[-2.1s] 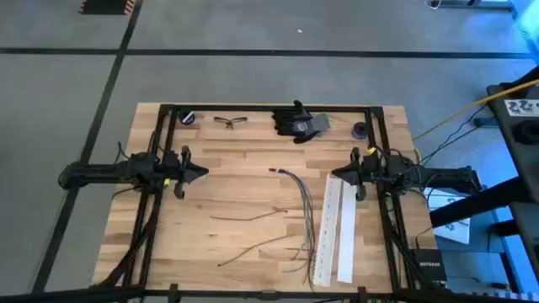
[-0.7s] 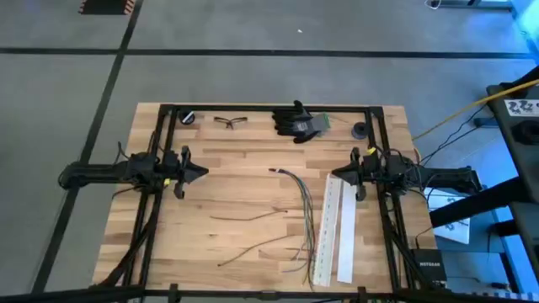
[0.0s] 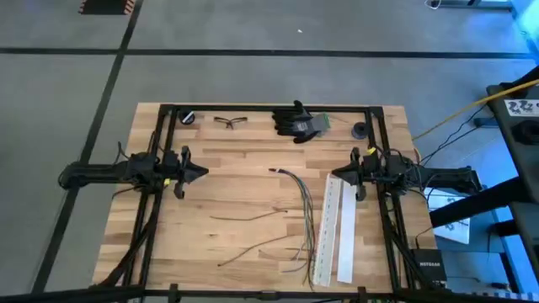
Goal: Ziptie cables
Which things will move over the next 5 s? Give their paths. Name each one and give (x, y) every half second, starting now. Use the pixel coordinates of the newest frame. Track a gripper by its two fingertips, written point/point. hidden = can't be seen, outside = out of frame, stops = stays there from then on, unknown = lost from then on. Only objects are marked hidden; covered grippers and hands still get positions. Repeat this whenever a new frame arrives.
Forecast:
left gripper: (208, 170)/(208, 172) (208, 170)/(208, 172) (208, 170)/(208, 172) (208, 170)/(208, 171) (208, 169)/(208, 171) (208, 168)/(208, 170) (208, 166)/(208, 168) (207, 162)/(207, 164) (207, 161)/(207, 163) (210, 163)/(209, 166) (222, 182)/(220, 188)
right gripper: (331, 172)/(331, 173) (331, 172)/(331, 173) (331, 172)/(331, 173) (332, 169)/(332, 171) (334, 163)/(333, 165) (336, 156)/(335, 159) (331, 152)/(330, 156) (320, 149)/(318, 155) (300, 160)/(298, 167) (292, 172)/(290, 180) (281, 192)/(281, 201)

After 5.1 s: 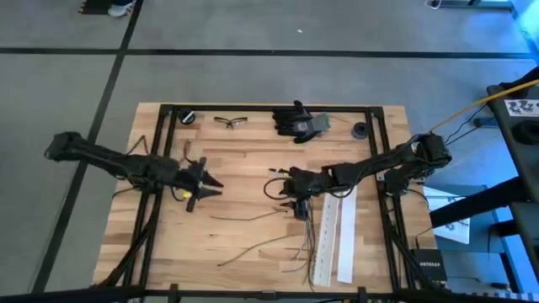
black zip tie: (249, 219) (249, 219) (250, 220) (252, 221) (244, 205) (241, 203) (239, 202) (238, 202) stops
left gripper: (224, 186)/(222, 193) (229, 207)/(227, 213) (231, 208)/(230, 214) (235, 198)/(234, 204) (245, 180)/(246, 186) (248, 177)/(249, 183) (252, 179)/(251, 185) (254, 179)/(253, 185) (256, 177)/(256, 185) stops
right gripper: (279, 196)/(280, 205) (279, 199)/(280, 208) (279, 206)/(280, 213) (273, 203)/(273, 205) (267, 180)/(267, 183) (262, 177)/(262, 179) stops

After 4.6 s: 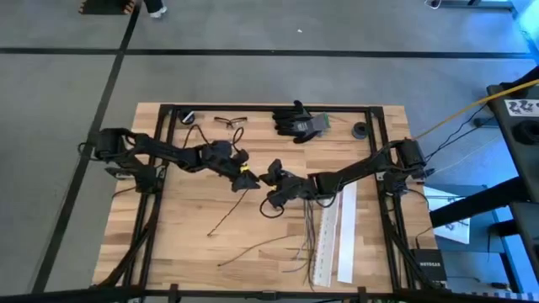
black zip tie: (238, 201) (235, 198) (241, 199) (249, 194) (251, 192) (252, 190) (253, 187) (251, 187) (250, 186) (255, 184) (260, 181)
left gripper: (259, 179)/(260, 187) (259, 179)/(259, 182) (259, 179)/(259, 181) (261, 169)/(261, 171) (263, 167)/(263, 169) (264, 165)/(264, 167) (264, 161)/(264, 164) stops
right gripper: (259, 176)/(259, 178) (259, 176)/(259, 178) (260, 170)/(260, 173) (276, 171)/(274, 180) (269, 179)/(265, 191) (258, 188)/(257, 198) (253, 193)/(254, 202) (246, 192)/(248, 198) (245, 192)/(246, 194) (252, 193)/(252, 194) (260, 193)/(260, 195)

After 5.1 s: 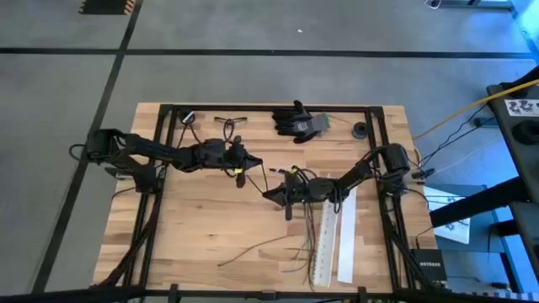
left gripper: (263, 160)/(263, 162) (262, 156)/(262, 159) (261, 152)/(261, 155) (262, 153)/(262, 155) (262, 154)/(262, 157) (263, 157)/(263, 158) (263, 161)/(263, 163) (262, 168)/(262, 171) (263, 170)/(263, 173) stops
right gripper: (262, 194)/(262, 195) (265, 190)/(265, 192) (269, 187)/(269, 188) (268, 186)/(268, 188) (265, 187)/(265, 188) (264, 187)/(264, 189) (263, 183)/(263, 186) (260, 179)/(260, 181) (262, 183)/(262, 186) (264, 167)/(262, 173) (257, 169)/(258, 174)

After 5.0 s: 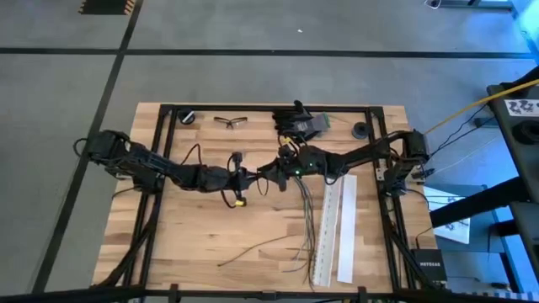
black zip tie: (263, 182) (263, 182) (262, 182) (260, 180) (259, 179) (259, 177) (256, 174) (255, 173) (256, 171) (261, 170) (264, 170)
right gripper: (257, 169)/(258, 174) (256, 169)/(257, 174) (254, 170)/(256, 174) (253, 164)/(258, 169) (259, 157)/(262, 163) (276, 157)/(274, 165) (291, 169)/(289, 178) (283, 167)/(279, 173) (278, 174)/(277, 177) (264, 178)/(264, 180) (259, 180)/(259, 182)

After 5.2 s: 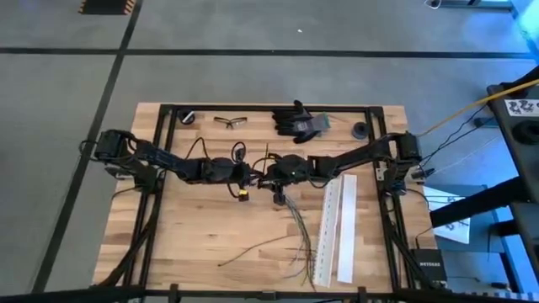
left gripper: (264, 173)/(264, 176) (264, 173)/(264, 175) (265, 176)/(265, 178) (266, 179)/(266, 181) (267, 182)/(267, 183) (268, 182)/(268, 184) (267, 183)/(267, 185) (265, 188)/(265, 190) (263, 193)/(263, 195) (264, 189)/(264, 191) (264, 189)/(264, 191)
right gripper: (259, 180)/(259, 183) (259, 180)/(259, 183) (266, 177)/(266, 183) (273, 172)/(272, 180) (274, 166)/(272, 172) (270, 172)/(269, 179) (268, 172)/(268, 177) (280, 158)/(279, 165) (291, 145)/(289, 152) (284, 175)/(283, 181) (267, 179)/(266, 187)

